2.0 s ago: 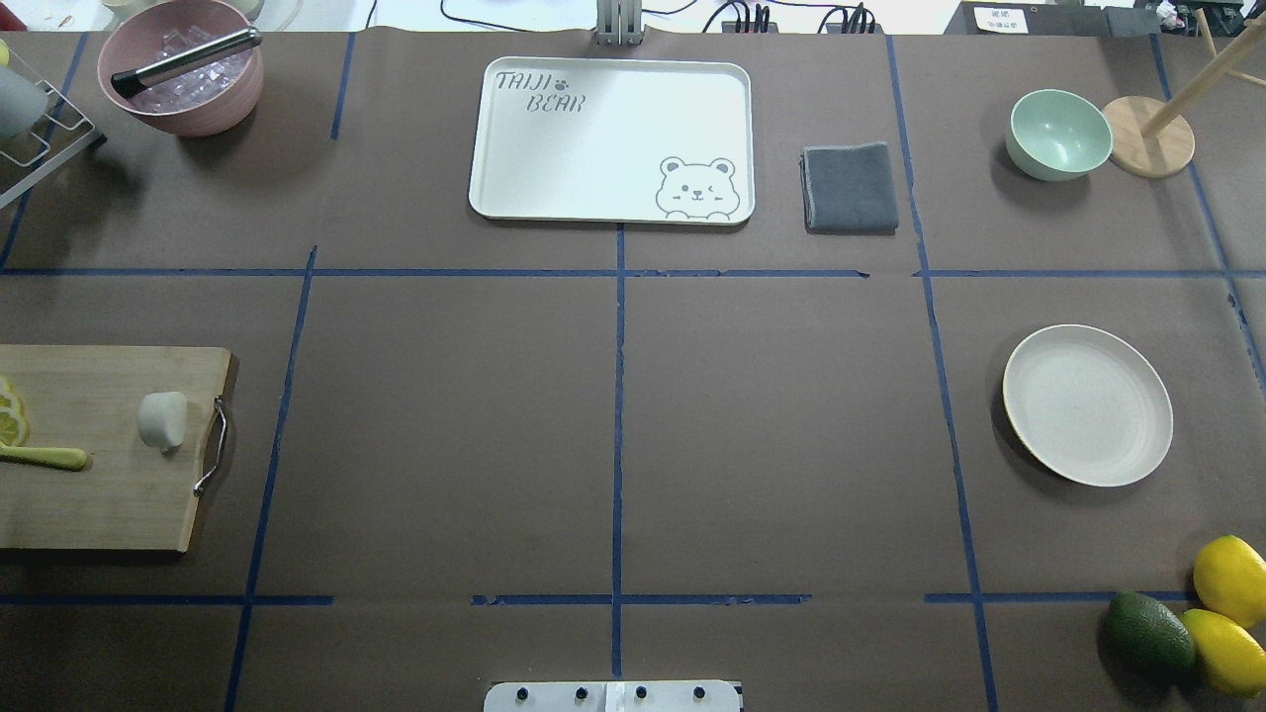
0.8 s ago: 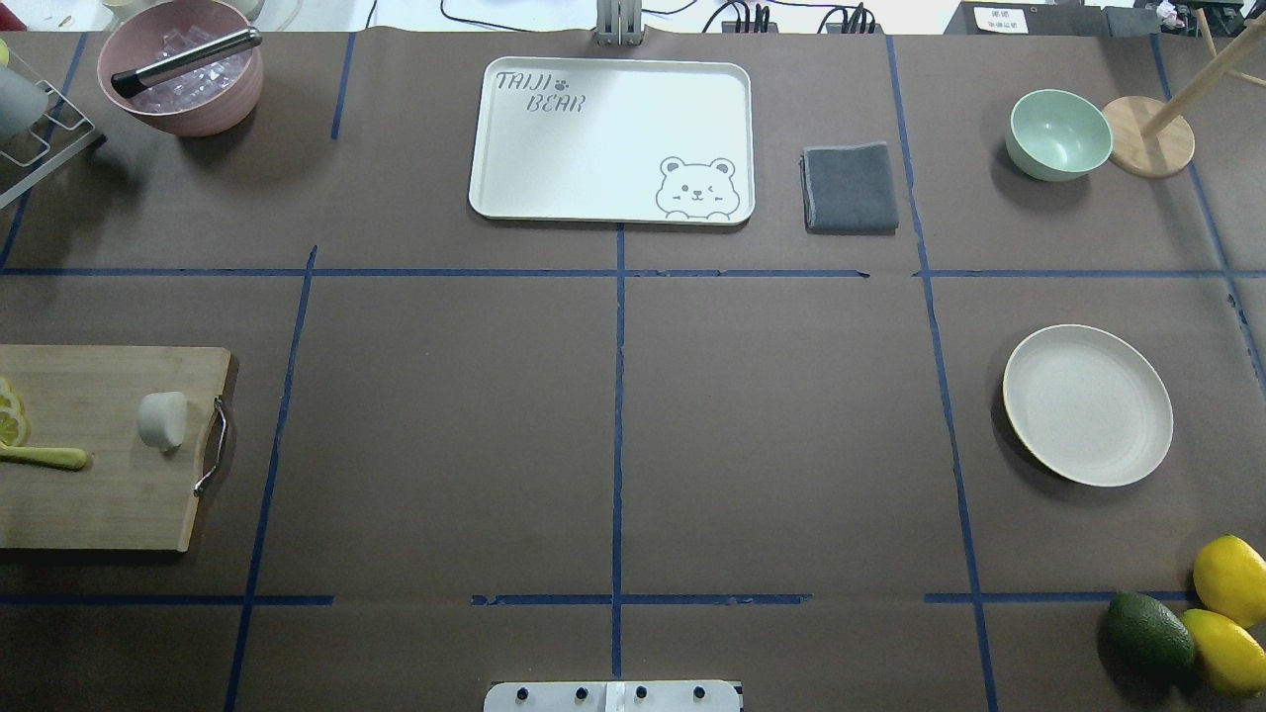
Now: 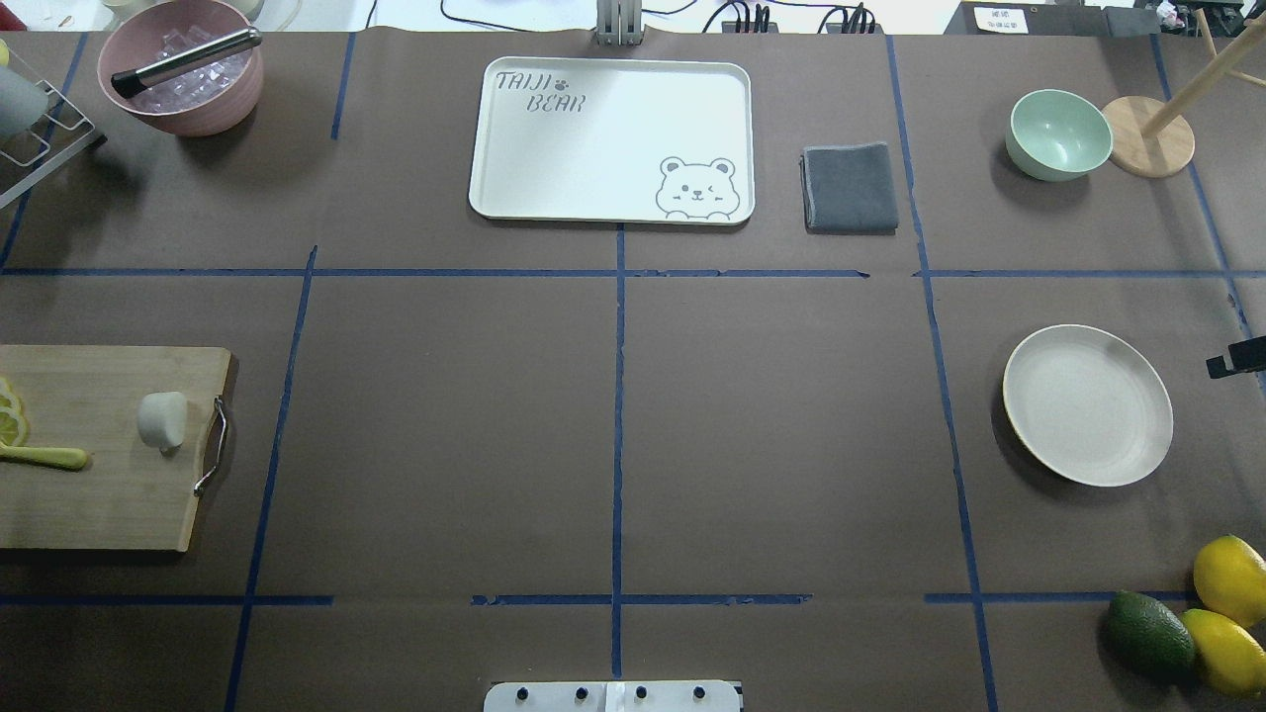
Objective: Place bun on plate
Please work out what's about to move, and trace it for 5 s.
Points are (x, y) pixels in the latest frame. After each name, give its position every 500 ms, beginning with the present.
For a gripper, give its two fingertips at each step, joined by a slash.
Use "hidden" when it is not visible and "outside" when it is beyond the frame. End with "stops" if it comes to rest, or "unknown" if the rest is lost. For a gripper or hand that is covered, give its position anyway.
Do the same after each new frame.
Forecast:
round white plate: (1088, 405) (1088, 405) (1088, 405) (1088, 405) (1074, 402) (1012, 368) (881, 333) (718, 321) (612, 347) (599, 376) (597, 382)
robot's right gripper: (1212, 369)/outside (1156, 398)/(1219, 396) (1142, 412)/(1201, 408) (1134, 411)/(1172, 408) (1141, 404)/(1145, 404) (1067, 355)/(1070, 355) (934, 323)/(936, 324) (793, 328)/(796, 328) (690, 359)/(693, 360) (676, 392)/(686, 395) (687, 346)/(747, 364)

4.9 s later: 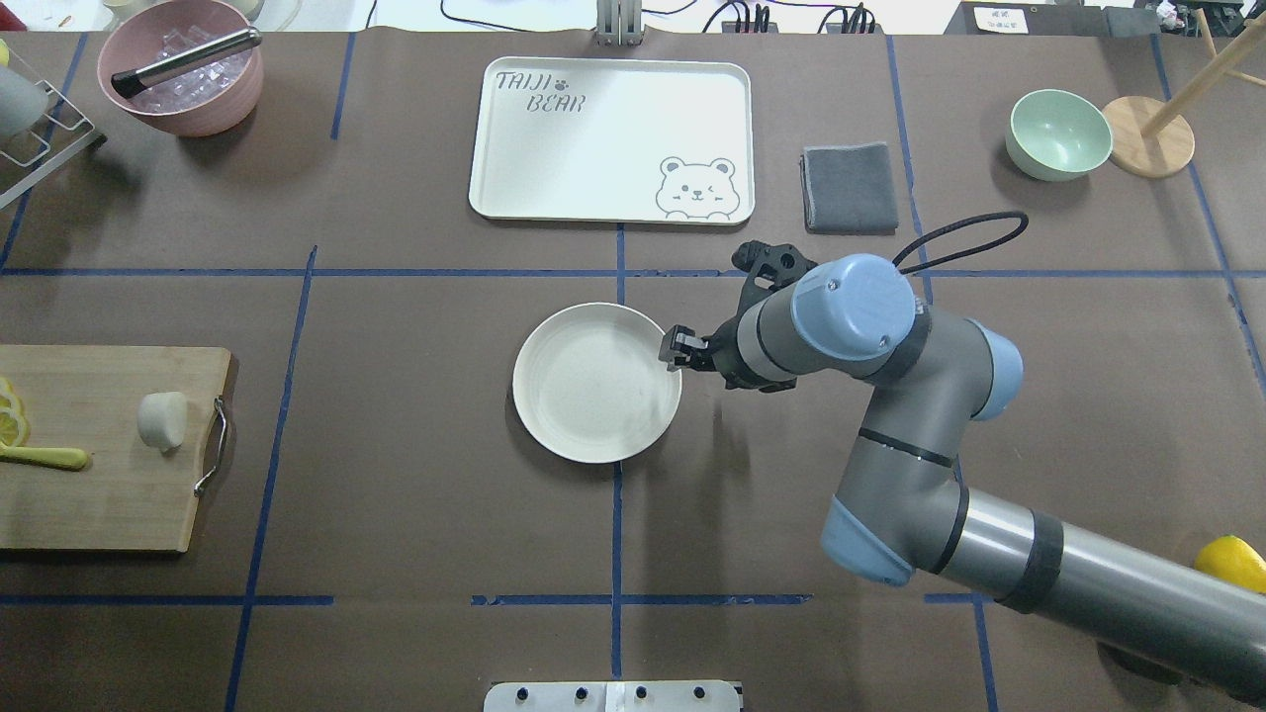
small white bun: (162, 419) (162, 419) (162, 419) (162, 419) (162, 419) (162, 419) (162, 419) (163, 419) (180, 413) (196, 407) (279, 369)
robot's left gripper: outside outside outside outside outside outside/(52, 297) (121, 354)/(193, 359) (140, 408)/(211, 408) (168, 426)/(218, 427) (210, 419)/(226, 420) (326, 370)/(345, 371)
robot's right gripper: (675, 366)/(721, 380) (782, 280)/(856, 291) (998, 226)/(1076, 218) outside outside outside stops

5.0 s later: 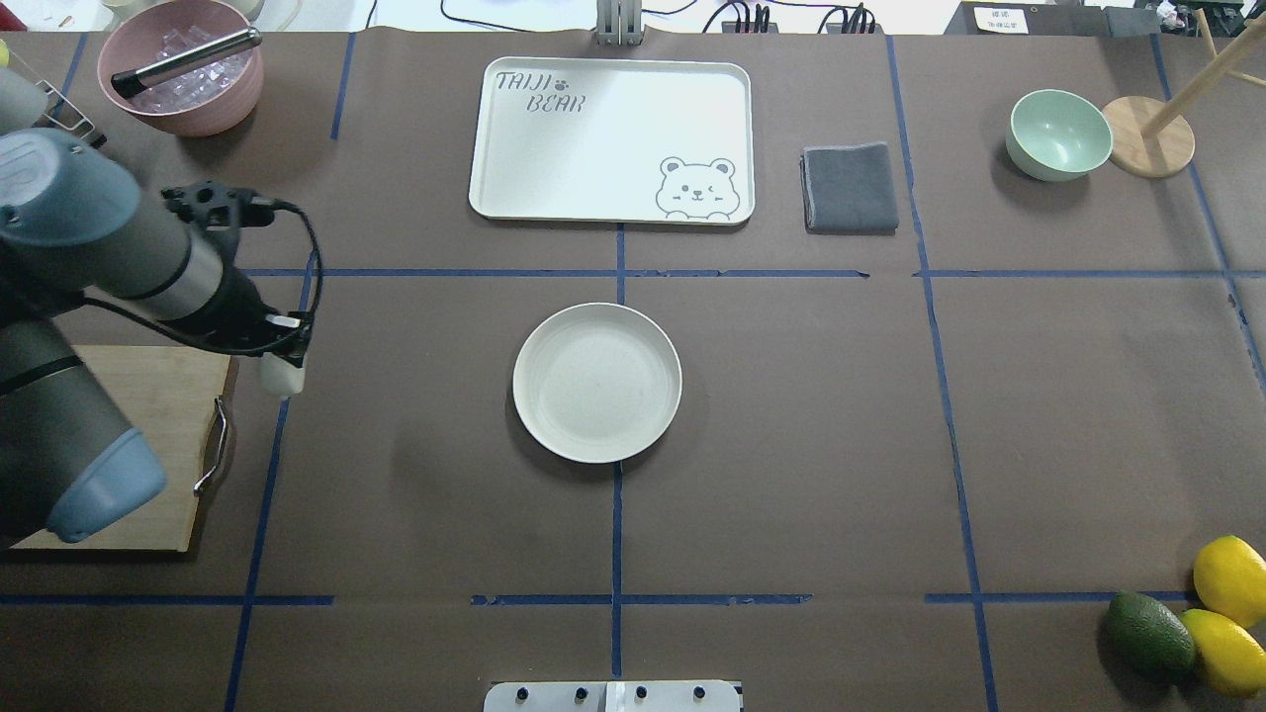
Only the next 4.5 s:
small white bun: (283, 368) (510, 363) (585, 379) (612, 390) stops
robot's left gripper: (332, 370)/(351, 370) (519, 359)/(537, 359) (612, 379)/(632, 379) (605, 387)/(655, 388) (528, 331)/(602, 337) (264, 252)/(333, 273) outside/(70, 239) outside outside outside

